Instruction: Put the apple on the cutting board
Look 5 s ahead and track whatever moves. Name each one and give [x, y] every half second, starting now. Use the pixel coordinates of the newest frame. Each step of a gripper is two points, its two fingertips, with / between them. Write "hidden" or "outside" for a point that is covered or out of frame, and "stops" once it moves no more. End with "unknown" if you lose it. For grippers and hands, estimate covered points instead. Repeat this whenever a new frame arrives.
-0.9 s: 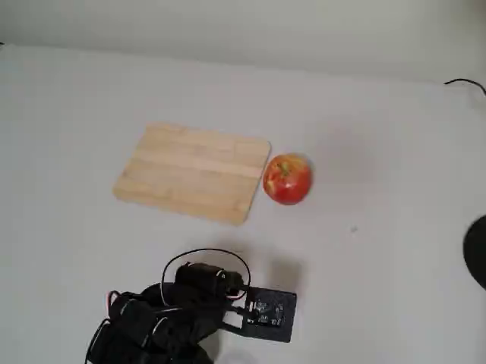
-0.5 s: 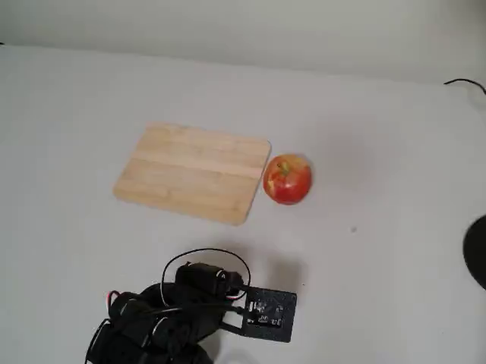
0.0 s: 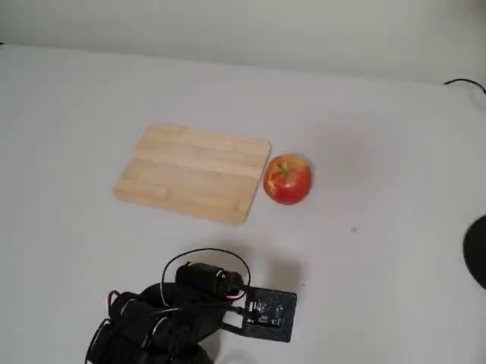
red apple: [288, 179] [288, 179] [288, 179] [288, 179] [288, 179] [288, 179] [288, 179] [288, 180] [244, 155] [203, 153] [188, 155]
black robot gripper: [212, 287]/[210, 293] [212, 284]/[210, 291] [211, 281]/[209, 290] [215, 226]/[209, 268] [241, 144]/[229, 228] [277, 111]/[263, 199] [286, 131]/[272, 201] [294, 153]/[279, 203] [245, 136]/[238, 178] [201, 134]/[200, 176] [185, 135]/[188, 181]

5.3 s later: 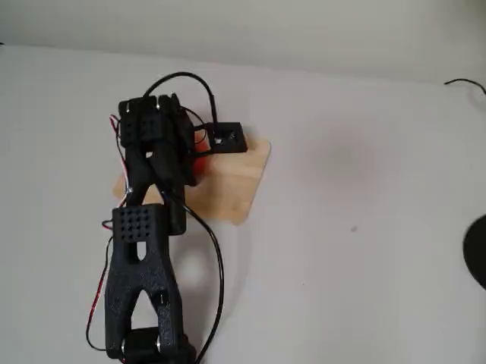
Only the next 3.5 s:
black robot gripper: [182, 130]/[188, 180] [175, 83]/[188, 152] [151, 59]/[145, 191] [180, 257]/[178, 265] [200, 279]/[198, 285] [204, 283]/[203, 289] stops

